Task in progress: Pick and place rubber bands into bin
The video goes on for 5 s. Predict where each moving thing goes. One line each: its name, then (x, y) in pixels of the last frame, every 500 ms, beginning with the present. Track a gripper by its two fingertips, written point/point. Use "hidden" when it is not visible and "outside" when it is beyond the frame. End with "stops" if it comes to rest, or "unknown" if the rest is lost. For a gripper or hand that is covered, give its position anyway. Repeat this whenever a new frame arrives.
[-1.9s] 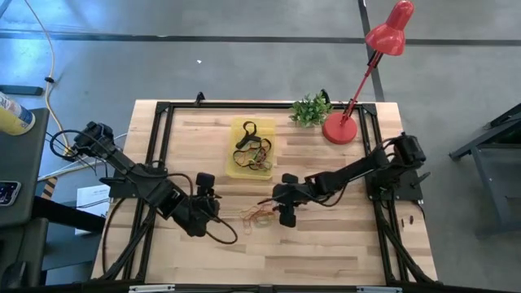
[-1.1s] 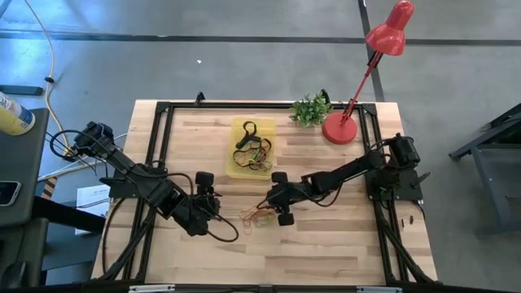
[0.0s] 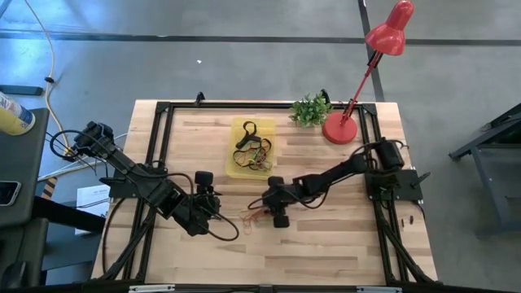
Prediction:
red rubber band: (261, 214) (259, 214) (258, 213) (258, 206) (260, 203) (266, 204) (276, 211) (286, 219) (294, 220) (300, 212) (306, 203)
red rubber band: (256, 216) (255, 217) (254, 215) (258, 209) (263, 207) (274, 211) (281, 218) (287, 227) (292, 229) (295, 222) (298, 214)
robot's right gripper: (265, 213)/(264, 206) (262, 213)/(262, 208) (263, 210)/(263, 209) (261, 201)/(261, 201) (261, 193)/(261, 193) (280, 212)/(280, 212) (305, 230)/(305, 230) (303, 245)/(303, 243) (301, 252)/(300, 240) (306, 233)/(307, 221) (306, 198)/(310, 192)

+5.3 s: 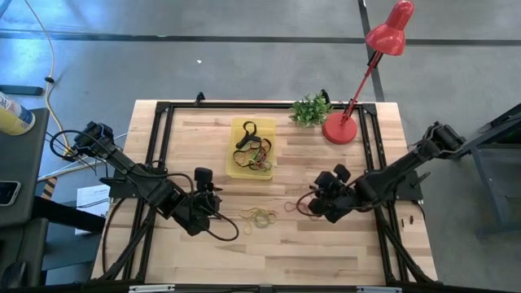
red rubber band: (310, 198) (310, 198) (308, 197) (306, 196) (302, 194) (297, 190) (293, 187) (290, 186) stops
robot's left gripper: (222, 190)/(222, 199) (223, 188)/(222, 197) (223, 187)/(222, 196) (223, 187)/(222, 197) (223, 188)/(223, 197) (224, 191)/(223, 200) (225, 187)/(225, 196) (234, 185)/(233, 194) stops
robot's right gripper: (310, 185)/(313, 182) (312, 195)/(314, 192) (314, 208)/(321, 199) (319, 199)/(327, 193) (318, 196)/(329, 190) (300, 177)/(309, 169) (300, 188)/(305, 180) (296, 193)/(299, 188) (292, 188)/(298, 179) (291, 187)/(296, 175) (287, 192)/(290, 179)

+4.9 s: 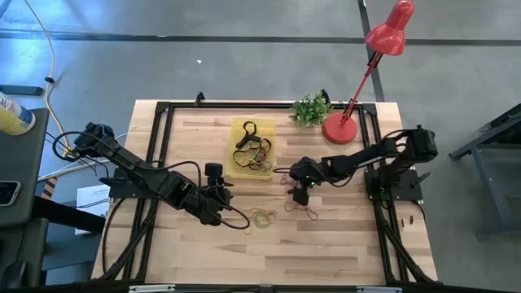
red rubber band: (289, 186) (288, 186) (289, 186) (291, 183) (297, 177) (295, 170) (287, 161) (280, 153) (268, 155) (255, 159) (252, 161)
robot's left gripper: (233, 186)/(233, 195) (233, 186)/(233, 195) (233, 186)/(233, 195) (233, 186)/(233, 196) (233, 186)/(233, 196) (233, 188)/(232, 198) (230, 201)/(228, 211) (227, 207)/(225, 217) stops
robot's right gripper: (289, 192)/(292, 180) (288, 190)/(292, 177) (292, 184)/(293, 179) (293, 184)/(293, 183) (296, 177)/(296, 177) (294, 163)/(294, 163) (284, 156)/(284, 156) (280, 140)/(280, 140) (263, 145)/(263, 145) (246, 145)/(246, 145) (247, 149)/(248, 145)

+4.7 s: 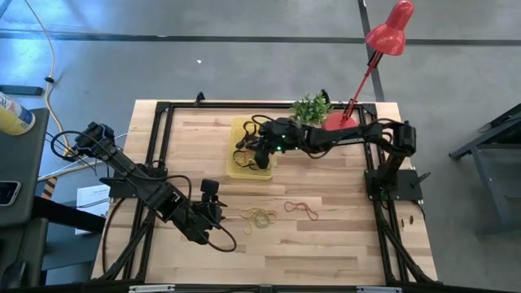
robot's left gripper: (227, 207)/(225, 217) (227, 204)/(225, 214) (227, 204)/(225, 214) (231, 204)/(229, 214) (243, 215)/(241, 224) (252, 209)/(251, 217) (257, 200)/(256, 208) (256, 202)/(254, 210) (257, 202)/(254, 210) (259, 206)/(257, 210) (260, 206)/(259, 211)
robot's right gripper: (246, 146)/(246, 146) (246, 153)/(249, 146) (249, 177)/(248, 166) (268, 210)/(265, 198) (290, 219)/(289, 206) (299, 219)/(300, 206) (304, 226)/(307, 213) (303, 218)/(307, 206) stops

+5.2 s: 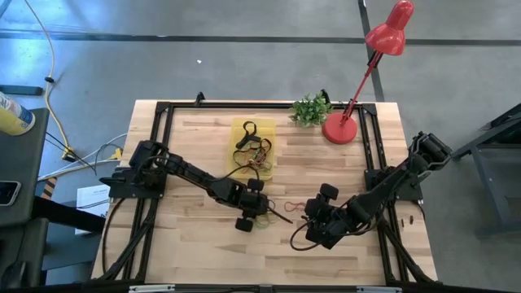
yellow rubber band: (260, 216) (261, 215) (262, 214) (262, 209) (264, 202) (265, 190) (262, 174) (257, 162) (255, 160) stops
robot's left gripper: (260, 205)/(259, 209) (258, 207)/(258, 208) (259, 201)/(259, 201) (265, 200)/(265, 200) (273, 193)/(273, 193) (276, 177)/(276, 177) (271, 159)/(271, 159) (261, 141)/(261, 141) (252, 136)/(252, 136) (249, 143)/(249, 143) (250, 146)/(250, 147)

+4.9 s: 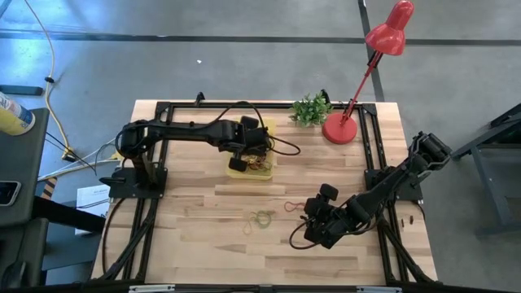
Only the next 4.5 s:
robot's left gripper: (249, 144)/(249, 144) (252, 151)/(250, 158) (262, 201)/(257, 208) (266, 211)/(262, 218) (262, 211)/(260, 216) (262, 210)/(261, 213) (262, 211)/(261, 214) (261, 212)/(260, 214) (259, 214)/(259, 215) (260, 210)/(260, 210)

